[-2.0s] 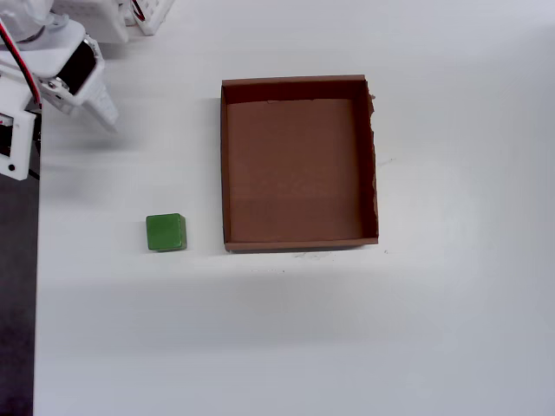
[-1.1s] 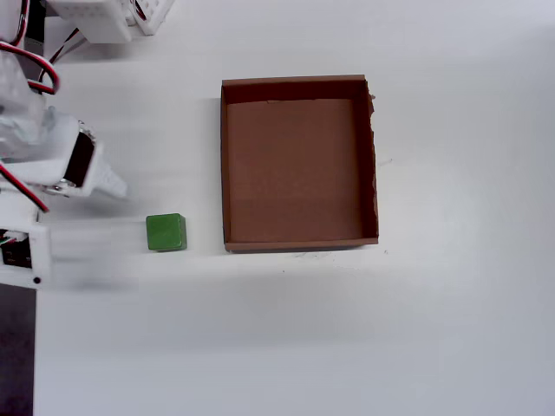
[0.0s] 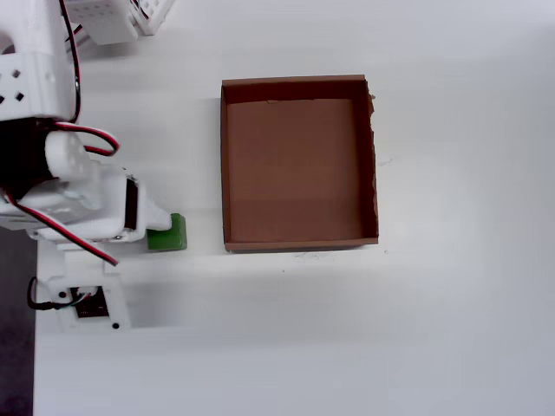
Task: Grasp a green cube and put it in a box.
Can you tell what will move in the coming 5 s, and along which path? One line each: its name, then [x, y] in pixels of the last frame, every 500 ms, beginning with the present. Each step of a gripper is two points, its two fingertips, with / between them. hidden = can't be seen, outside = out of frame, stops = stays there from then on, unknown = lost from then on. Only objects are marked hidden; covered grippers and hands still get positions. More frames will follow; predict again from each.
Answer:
green cube: [166, 232] [166, 232] [166, 232] hidden hidden hidden hidden hidden [196, 192] [253, 146] hidden
gripper: [109, 209]/[127, 211] [123, 217]/[141, 218] [134, 222]/[151, 222] [142, 221]/[159, 221] [143, 223]/[153, 223] [145, 224]/[150, 224] [148, 221]/[149, 221] [143, 211]/[144, 211] [167, 171]/[167, 171] [216, 134]/[217, 133] [248, 127]/[249, 127]

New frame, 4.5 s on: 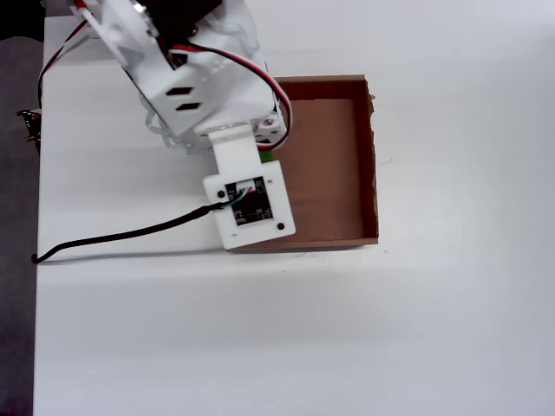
green cube: [253, 146] hidden hidden hidden hidden hidden hidden [283, 152] stops
gripper: [216, 134]/[217, 133] [248, 127]/[249, 127] [252, 135]/[253, 135] [253, 140]/[253, 140] [248, 149]/[256, 148] [132, 146]/[141, 149] [89, 85]/[97, 90] stops

